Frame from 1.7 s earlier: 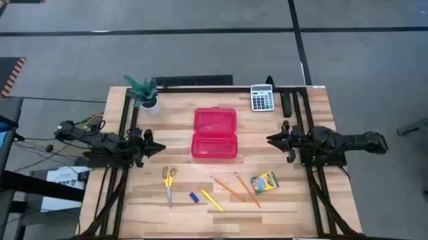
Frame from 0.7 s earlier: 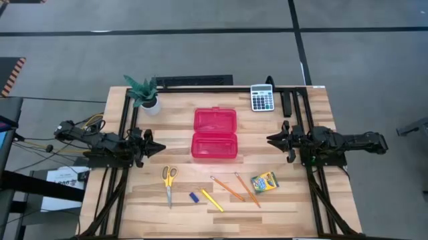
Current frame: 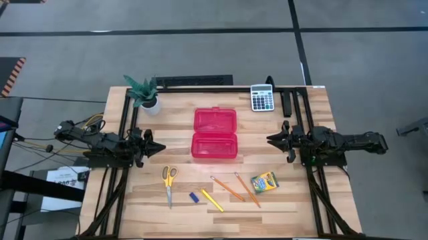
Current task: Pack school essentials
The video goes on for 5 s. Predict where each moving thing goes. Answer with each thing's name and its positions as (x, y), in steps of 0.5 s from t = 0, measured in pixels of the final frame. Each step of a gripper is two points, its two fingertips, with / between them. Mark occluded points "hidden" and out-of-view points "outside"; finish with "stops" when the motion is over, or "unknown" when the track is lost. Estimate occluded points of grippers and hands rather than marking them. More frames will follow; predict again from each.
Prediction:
yellow-handled scissors: (169, 185) (169, 185) (169, 185) (169, 185) (169, 185) (169, 185) (169, 185) (169, 185) (172, 184) (177, 183) (183, 175)
blue eraser: (194, 197) (194, 197) (194, 197) (194, 197) (194, 197) (194, 197) (194, 197) (194, 197) hidden (194, 197) (201, 192)
robot's left gripper: (166, 147)/(166, 147) (166, 147)/(166, 147) (165, 136)/(165, 136) (165, 137)/(165, 137) (164, 153)/(162, 152) (160, 166)/(162, 167) (153, 175)/(157, 179) (148, 171)/(153, 176) (158, 190)/(162, 195) (179, 194)/(182, 197) (183, 186)/(187, 189)
robot's right gripper: (267, 141)/(267, 138) (267, 141)/(267, 138) (271, 136)/(269, 134) (282, 125)/(278, 123) (255, 149)/(252, 140) (229, 159)/(226, 147) (205, 182)/(203, 171) (180, 197)/(182, 187) (188, 200)/(190, 190) (199, 213)/(200, 203) (197, 201)/(200, 192)

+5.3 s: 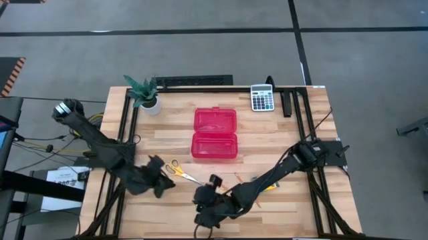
yellow-handled scissors: (183, 174) (183, 174) (183, 174) (183, 174) (183, 174) (183, 174) (184, 172) (186, 174) (192, 158) (206, 144) (215, 144)
robot's left gripper: (173, 182)/(175, 185) (161, 172)/(163, 177) (161, 170)/(163, 177) (162, 171)/(164, 178) (163, 167)/(165, 175) (164, 163)/(165, 170) (163, 161)/(165, 168) (163, 161)/(165, 168) (163, 161)/(165, 168) (163, 161)/(165, 168) (163, 154)/(166, 160)
robot's right gripper: (191, 200)/(195, 190) (177, 196)/(183, 181) (196, 194)/(202, 177) (220, 206)/(227, 190) (180, 188)/(185, 174) (184, 185)/(190, 172) (191, 181)/(194, 175) (192, 180)/(192, 178) (191, 172)/(192, 170) (215, 146)/(216, 144) (223, 146)/(224, 144)

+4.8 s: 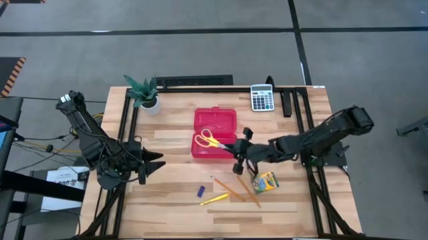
yellow-handled scissors: (216, 143) (213, 144) (213, 147) (214, 151) stops
yellow crayon box: (265, 183) (265, 183) (265, 183) (265, 183) (265, 183) (265, 183) (265, 183) (265, 183) hidden hidden (241, 163)
robot's right gripper: (224, 148)/(224, 145) (218, 147)/(218, 145) (217, 151)/(218, 149) (221, 153)/(222, 149) (223, 152)/(226, 143) (261, 184)/(261, 174) (269, 196)/(266, 178) (268, 192)/(263, 175) (265, 193)/(260, 176) (262, 191)/(259, 179) (235, 171)/(234, 158)

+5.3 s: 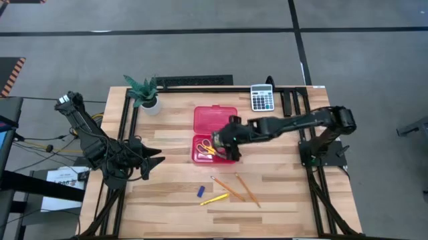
robot's right gripper: (220, 147)/(221, 134) (216, 152)/(217, 140) (219, 152)/(219, 141) (220, 152)/(221, 139) (224, 158)/(226, 143) (247, 188)/(254, 174) (245, 199)/(254, 188) (252, 193)/(254, 190) (251, 193)/(251, 193) (242, 182)/(243, 181) (245, 198)/(249, 189)

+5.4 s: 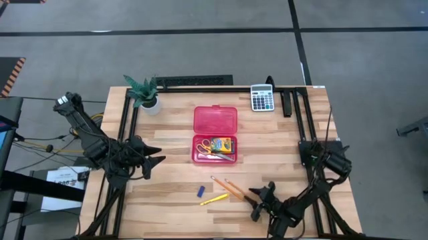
orange pencil: (242, 192) (244, 189) (243, 184) (230, 170) (217, 155) stops
robot's right gripper: (245, 197)/(250, 190) (247, 193)/(248, 191) (246, 186)/(246, 186) (235, 166)/(235, 166) (216, 157)/(216, 156) (218, 155)/(218, 153) (214, 157)/(215, 152) (223, 193)/(224, 187) (229, 201)/(233, 192) (231, 198)/(235, 190) (234, 191)/(234, 191)

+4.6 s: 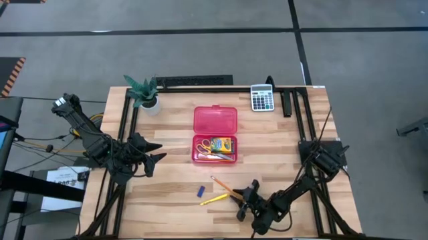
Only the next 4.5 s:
orange pencil: (228, 189) (228, 189) (225, 177) (216, 158) (216, 154) (217, 154) (216, 157) stops
robot's right gripper: (232, 195)/(236, 190) (233, 192)/(233, 191) (228, 179)/(228, 179) (217, 159)/(217, 158) (217, 154)/(217, 153) (218, 153)/(218, 152) (217, 154)/(219, 150) (213, 172)/(214, 165) (221, 202)/(220, 193) (218, 206)/(216, 194)

